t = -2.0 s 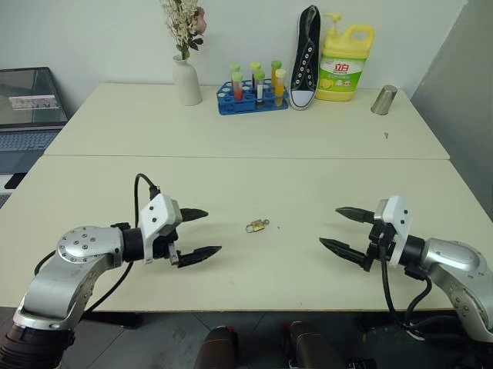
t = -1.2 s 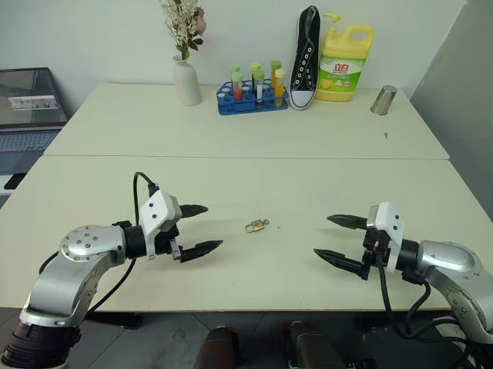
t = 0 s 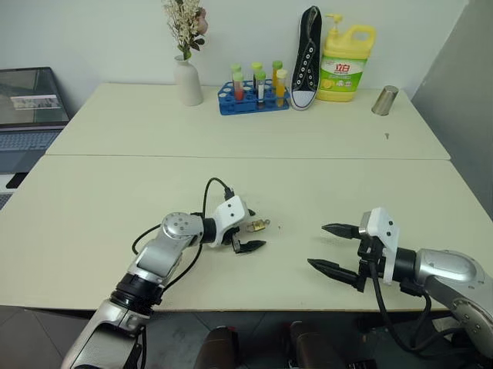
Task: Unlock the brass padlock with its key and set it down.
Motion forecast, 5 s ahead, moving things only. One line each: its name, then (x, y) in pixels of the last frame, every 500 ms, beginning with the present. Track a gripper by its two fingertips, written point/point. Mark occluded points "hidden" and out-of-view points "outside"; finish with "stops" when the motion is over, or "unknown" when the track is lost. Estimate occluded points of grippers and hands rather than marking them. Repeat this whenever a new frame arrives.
brass padlock: (256, 226) (264, 233) (276, 229) (277, 210) (275, 207) (274, 208) (274, 210) (274, 210) (273, 210) (271, 208) (277, 208)
small silver key: (266, 222) (276, 231) (290, 229) (292, 210) (290, 207) (290, 208) (290, 210) (290, 211) (289, 211) (287, 208) (293, 209)
left gripper: (256, 214)/(267, 242) (270, 225)/(274, 243) (286, 222)/(286, 236) (288, 203)/(285, 214) (285, 200)/(282, 212) (285, 201)/(282, 214) (285, 203)/(283, 215) (285, 203)/(283, 215) (284, 204)/(282, 216) (283, 201)/(280, 212) (289, 201)/(287, 214)
right gripper: (321, 227)/(307, 259) (324, 227)/(309, 260) (328, 227)/(311, 259) (322, 211)/(306, 239) (301, 198)/(291, 219) (290, 202)/(284, 215) (288, 208)/(286, 212) (286, 210)/(286, 211) (285, 211)/(285, 212) (306, 204)/(293, 223) (288, 199)/(277, 218)

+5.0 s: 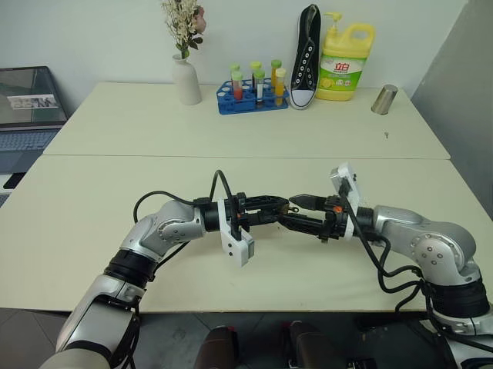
brass padlock: (277, 208) (277, 208) (274, 208) (284, 209) (282, 210) (283, 210) (284, 208) (284, 208) (285, 213) (286, 226) (283, 242)
left gripper: (289, 201)/(287, 214) (288, 201)/(285, 214) (287, 198)/(285, 220) (272, 169)/(277, 187) (273, 196)/(273, 198) (278, 205)/(278, 208) (280, 204)/(280, 207) (281, 202)/(281, 204) (275, 203)/(274, 216) (261, 210)/(256, 248) (257, 218)/(252, 260)
right gripper: (288, 199)/(277, 218) (282, 206)/(280, 211) (280, 207)/(277, 211) (290, 208)/(288, 213) (289, 209)/(287, 214) (289, 208)/(287, 214) (290, 208)/(288, 213) (290, 209)/(288, 214) (291, 214)/(288, 219) (292, 227)/(289, 232) (289, 244)/(286, 249)

